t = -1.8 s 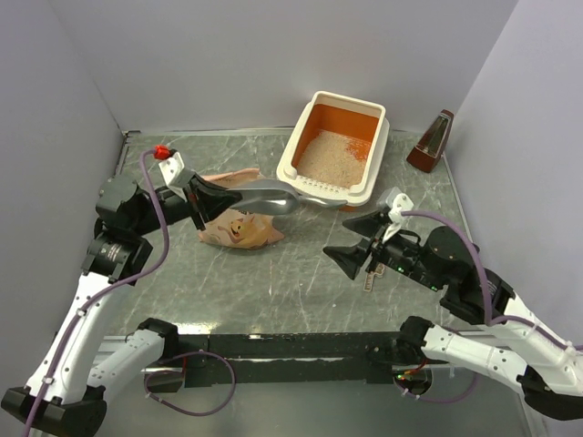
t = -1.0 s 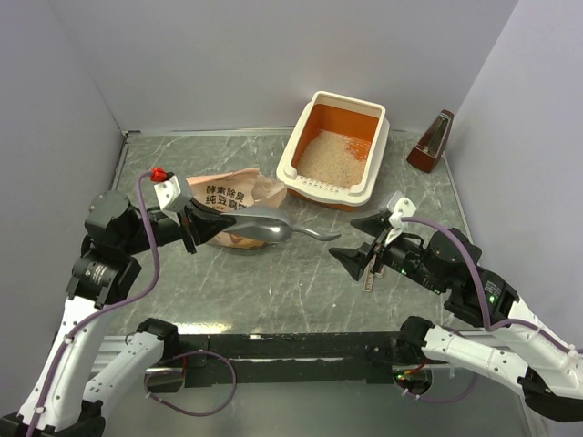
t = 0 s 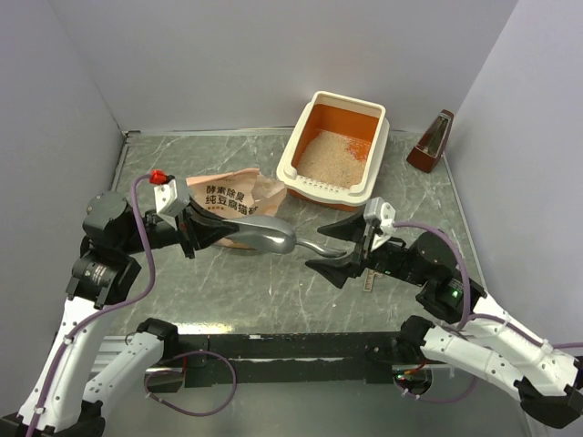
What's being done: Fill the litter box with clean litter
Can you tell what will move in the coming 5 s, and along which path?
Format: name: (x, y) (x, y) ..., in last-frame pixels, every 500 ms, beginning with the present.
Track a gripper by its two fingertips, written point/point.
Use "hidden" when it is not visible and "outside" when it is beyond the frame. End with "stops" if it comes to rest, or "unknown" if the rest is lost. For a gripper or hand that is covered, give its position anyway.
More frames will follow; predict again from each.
metal scoop: (272, 235) (274, 229) (275, 230) (280, 222) (291, 206) (297, 205) (302, 206) (302, 204) (291, 202) (289, 210) (272, 213)
peach printed cat litter bag: (238, 208) (238, 208) (238, 208) (238, 208) (238, 208) (238, 208) (238, 209) (241, 218) (243, 227) (242, 227) (246, 231)
robot's left gripper: (238, 226)/(238, 226) (242, 220)/(242, 220) (242, 220)/(242, 220) (240, 214)/(244, 228) (219, 183)/(239, 208) (213, 162)/(235, 186) (224, 167)/(241, 192) (231, 189)/(232, 189) (227, 212)/(227, 212) (229, 208)/(229, 209) (239, 213)/(239, 214)
robot's right gripper: (305, 260)/(317, 229) (309, 262)/(314, 235) (305, 254)/(309, 237) (307, 244)/(309, 237) (321, 225)/(325, 218) (324, 207)/(329, 202) (327, 220)/(332, 215) (325, 217)/(330, 214) (315, 201)/(320, 197) (307, 213)/(312, 209) (283, 208)/(287, 204)

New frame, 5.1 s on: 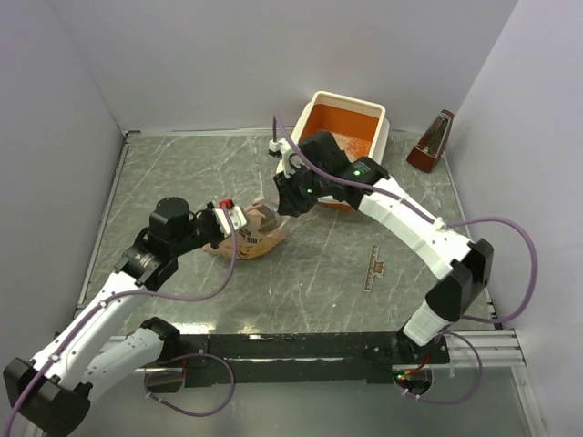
metal scoop: (269, 214) (277, 233) hidden hidden hidden hidden (268, 241) (286, 239) (295, 244) stops
peach printed cat litter bag: (247, 232) (265, 248) (263, 249) (260, 249) (251, 250) (244, 250) stops
robot's left gripper: (242, 217)/(242, 218) (254, 241)/(254, 241) (258, 245)/(258, 245) (260, 238)/(260, 238) (248, 229)/(248, 229) (245, 227)/(245, 228) (246, 228)/(246, 228) (249, 229)/(249, 230) stops
robot's right gripper: (279, 212)/(283, 208) (280, 231)/(285, 227) (295, 239)/(300, 235) (286, 241)/(291, 240) (263, 245)/(266, 245) (268, 245)/(271, 247) (288, 239)/(290, 241) (311, 240)/(313, 241) (321, 246)/(322, 247) (324, 251)/(325, 253) (324, 251)/(325, 253)

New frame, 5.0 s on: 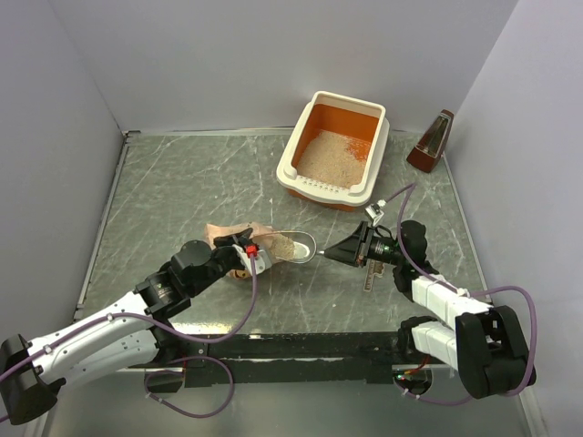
metal scoop: (298, 247) (302, 245) (305, 246) (308, 234) (319, 208) (333, 180) (347, 155) hidden (344, 138) (342, 133) (331, 177)
robot's left gripper: (252, 231)/(253, 231) (250, 228)/(250, 228) (247, 223)/(247, 223) stops
robot's right gripper: (324, 251)/(325, 253) (330, 251)/(330, 253) (333, 252)/(334, 254) (337, 244)/(338, 247) (341, 216)/(342, 219) (351, 189)/(352, 193) (362, 155)/(366, 159) (333, 142)/(340, 142) (340, 148)/(345, 146) (352, 151)/(360, 149) (337, 231)/(342, 230)

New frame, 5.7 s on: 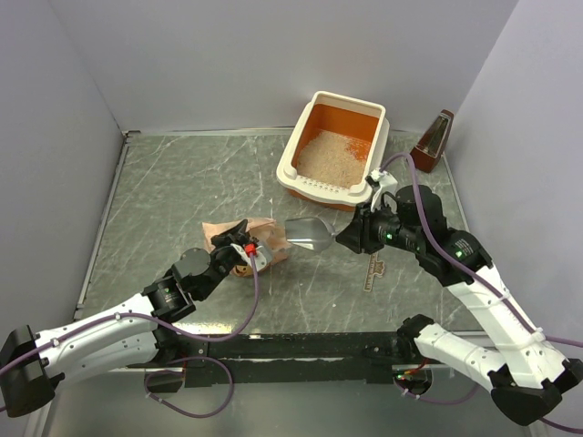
metal scoop: (317, 234) (301, 237) (284, 236) (269, 236) (264, 239) hidden hidden (276, 246) (289, 244) (299, 248) (309, 248)
robot's right gripper: (336, 237)/(342, 235) (321, 238)/(326, 235) (298, 239)/(303, 237) (276, 235)/(281, 233) (264, 242)/(269, 240) (270, 254)/(273, 254) (283, 256)/(285, 257) (298, 254)/(299, 256) (314, 253)/(315, 255) (325, 260)/(326, 261) (335, 263)/(336, 265)

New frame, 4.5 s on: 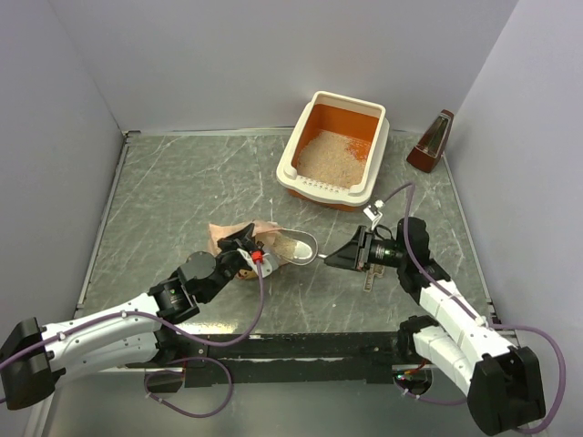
metal scoop: (299, 248) (309, 248) (317, 225) (333, 175) (348, 145) hidden hidden (331, 173) (321, 216) (313, 236) (300, 247)
robot's right gripper: (325, 260)/(326, 261) (335, 263)/(336, 265) (342, 243)/(344, 245) (348, 191)/(349, 195) (355, 156)/(359, 160) (344, 156)/(350, 156) (337, 149)/(343, 146) (342, 183)/(349, 181) (337, 234)/(342, 232) (338, 252)/(343, 249) (323, 255)/(328, 252)

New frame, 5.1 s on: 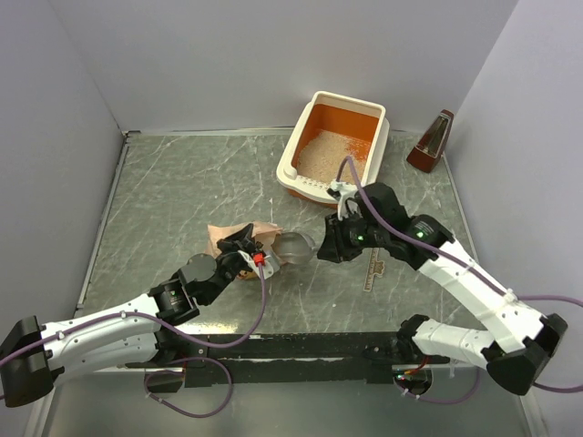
metal scoop: (297, 248) (279, 245) (271, 244) hidden hidden hidden (275, 248) (290, 248) (300, 252) (310, 252) (318, 240)
robot's right gripper: (318, 255)/(323, 253) (293, 250)/(298, 248) (284, 245)/(290, 242) (273, 258)/(278, 255) (279, 265)/(283, 264) (281, 268)/(284, 267) (294, 268)/(296, 268) (311, 271)/(312, 272) (321, 276)/(322, 277) (330, 278)/(332, 279) (337, 261)/(339, 263)

